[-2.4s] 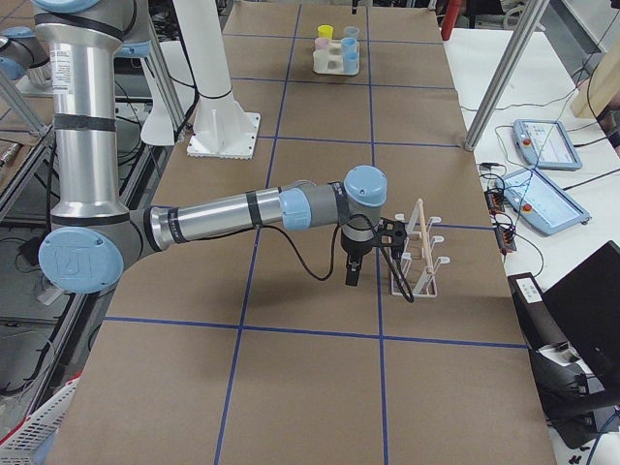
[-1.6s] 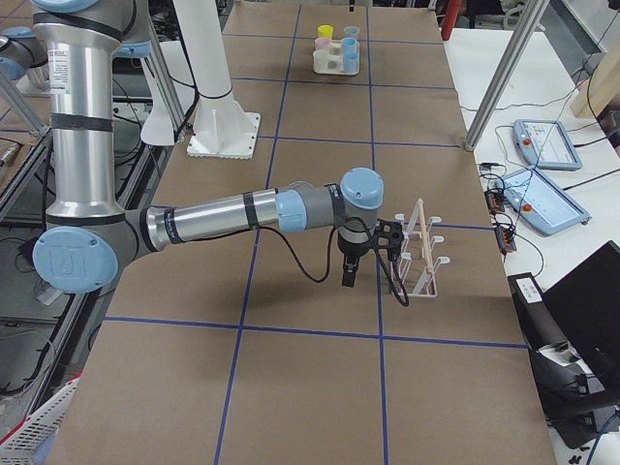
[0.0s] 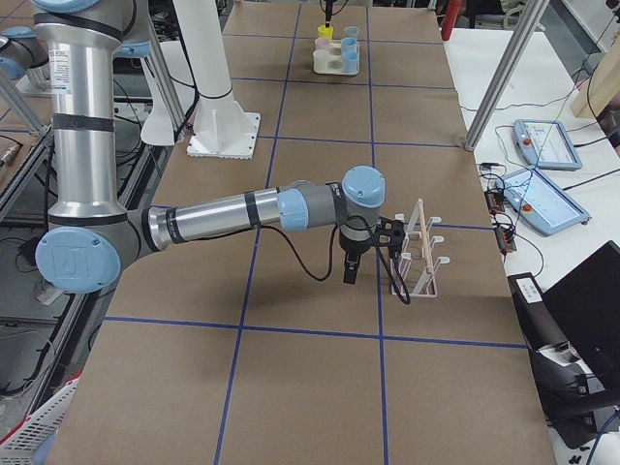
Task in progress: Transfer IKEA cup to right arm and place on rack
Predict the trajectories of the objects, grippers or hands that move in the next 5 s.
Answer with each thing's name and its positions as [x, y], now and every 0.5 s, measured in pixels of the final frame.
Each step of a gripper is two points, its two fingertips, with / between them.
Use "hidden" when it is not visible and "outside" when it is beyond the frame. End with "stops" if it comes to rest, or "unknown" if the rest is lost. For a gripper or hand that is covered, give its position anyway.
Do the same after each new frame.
yellow cup: [325, 34] [329, 28] [332, 21] [335, 15] [350, 17] [366, 19] [367, 42] [366, 61] [362, 62] [357, 60] [351, 55]
robot's left gripper: [326, 21]/[326, 29] [323, 27]/[323, 34] [323, 32]/[323, 33] [331, 14]/[331, 15] [345, 7]/[345, 7] [363, 20]/[363, 20] [361, 44]/[361, 44] [361, 64]/[361, 64] [356, 66]/[357, 66] [352, 64]/[352, 63] [344, 61]/[345, 60]
robot's right gripper: [354, 250]/[350, 280] [353, 250]/[350, 279] [356, 247]/[353, 277] [357, 243]/[356, 273] [359, 218]/[360, 246] [360, 167]/[359, 193] [351, 136]/[350, 161] [343, 128]/[344, 153] [345, 108]/[343, 133] [347, 80]/[345, 107] [345, 65]/[343, 92]

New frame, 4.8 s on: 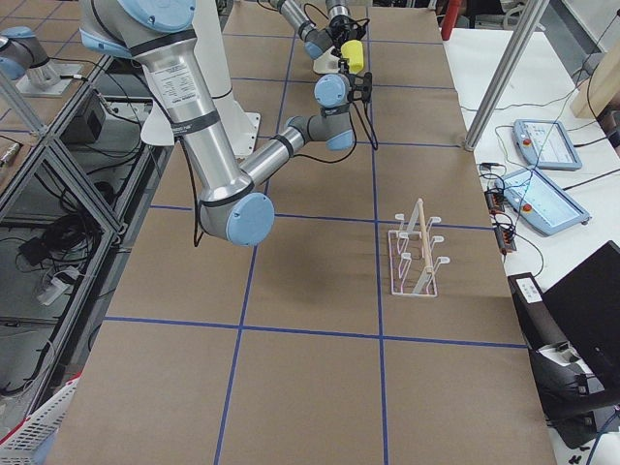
yellow cup: [353, 56] [347, 54] [338, 51] [330, 49] [329, 49] [328, 49] [327, 49] [328, 49] [338, 64] [350, 86] [368, 130]
robot's left gripper: [347, 62]/[347, 62] [339, 59]/[340, 58] [329, 58]/[330, 58] [323, 58]/[323, 58] [322, 58]/[322, 57] [319, 59]/[320, 58] [317, 62]/[321, 58] [311, 61]/[328, 43] [330, 51]/[346, 31] [358, 36]/[369, 16] [374, 22]/[384, 8]
robot's right gripper: [346, 72]/[344, 99] [341, 57]/[339, 83] [337, 49]/[335, 76] [335, 46]/[334, 73] [332, 45]/[331, 71] [333, 46]/[332, 68] [333, 46]/[332, 65] [334, 46]/[333, 65] [342, 58]/[341, 76] [371, 99]/[370, 118] [396, 133]/[397, 153]

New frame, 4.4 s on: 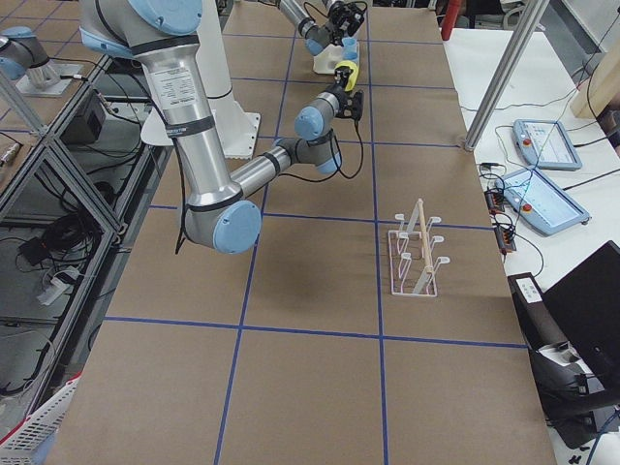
yellow cup: [346, 76] [364, 119] [382, 163] [391, 190] [390, 197] [389, 205] [391, 210] [393, 214] [394, 217] [396, 220] [397, 222]
robot's left gripper: [352, 40]/[365, 20] [372, 24]/[381, 8] [378, 23]/[387, 11] [379, 23]/[389, 12] [379, 24]/[389, 13] [379, 23]/[388, 12] [378, 23]/[388, 12] [378, 23]/[388, 12] [378, 23]/[387, 11] [377, 22]/[387, 11] [372, 26]/[380, 17]
robot's right gripper: [364, 88]/[362, 107] [391, 125]/[391, 145] [405, 153]/[407, 174] [397, 174]/[401, 193] [391, 187]/[395, 205] [394, 190]/[399, 207] [398, 195]/[403, 211] [400, 199]/[405, 215] [397, 204]/[402, 220] [397, 203]/[402, 221] [396, 197]/[403, 219]

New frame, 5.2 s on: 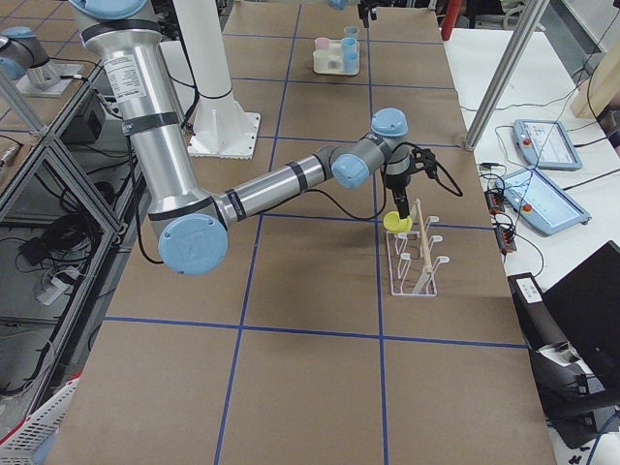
pink cup: [323, 46] [323, 46] [323, 46] [323, 46] [323, 46] [323, 46] [323, 41] [324, 36] [329, 36] [340, 45] [352, 55]
robot's left gripper: [367, 29]/[375, 20] [362, 26]/[365, 23] [357, 22]/[359, 24] [344, 18]/[345, 25] [329, 25]/[329, 32] [324, 35]/[323, 42] [322, 42]/[322, 45] [321, 38]/[321, 39] [326, 24]/[326, 25] [343, 24]/[343, 24] [351, 48]/[351, 48]
robot's right gripper: [396, 195]/[403, 218] [396, 193]/[402, 215] [396, 192]/[402, 214] [396, 191]/[402, 213] [395, 192]/[402, 215] [395, 193]/[401, 216] [395, 192]/[401, 215] [395, 190]/[401, 213] [394, 185]/[400, 208] [395, 157]/[397, 182] [383, 122]/[381, 149]

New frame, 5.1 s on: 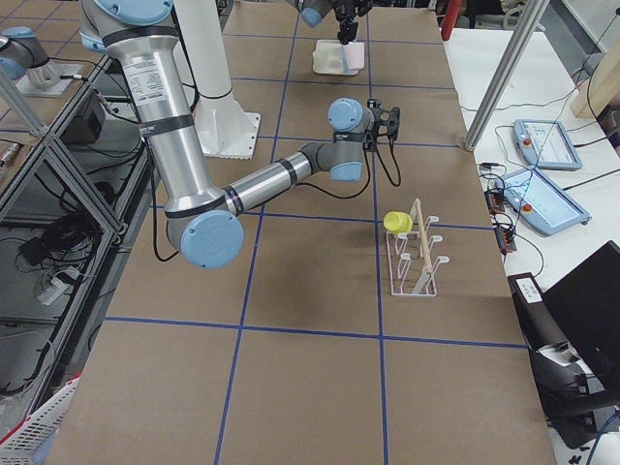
pink cup: [354, 56] [349, 52] [345, 48] [341, 47] [337, 45] [337, 45] [336, 45] [335, 45] [336, 45] [336, 45] [341, 51]
robot's left gripper: [350, 53]/[350, 53] [340, 59]/[340, 58] [337, 55]/[337, 55] [336, 55]/[336, 54] [330, 55]/[330, 54] [329, 54]/[330, 54] [329, 54]/[330, 54] [328, 54]/[329, 54] [329, 55]/[330, 53] [326, 59]/[335, 46] [330, 60]/[341, 45]
robot's right gripper: [381, 117]/[378, 144] [371, 94]/[367, 122] [356, 66]/[353, 94] [349, 45]/[347, 73] [349, 40]/[348, 67] [349, 40]/[347, 68] [346, 40]/[345, 67] [346, 41]/[345, 66] [345, 42]/[344, 62] stops

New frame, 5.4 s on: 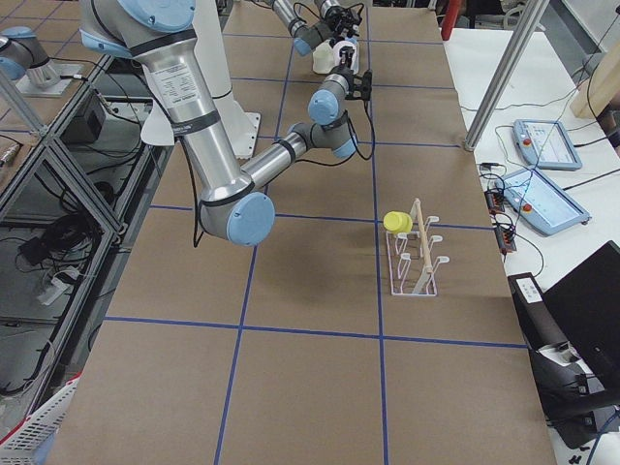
pink cup: [345, 55] [357, 94] [369, 127] [381, 162] [391, 207] [393, 225] [396, 229] [400, 234] [402, 238] [402, 242] [401, 246]
robot's left gripper: [345, 53]/[355, 37] [363, 44]/[374, 27] [376, 32]/[385, 22] stops
robot's right gripper: [351, 51]/[350, 69] [360, 94]/[361, 112] [385, 124]/[387, 144] [402, 163]/[403, 185] [407, 195]/[407, 217] [404, 210]/[404, 230] [408, 214]/[409, 233] [409, 218]/[410, 237] [413, 222]/[415, 240] [413, 224]/[414, 243] [412, 219]/[415, 245]

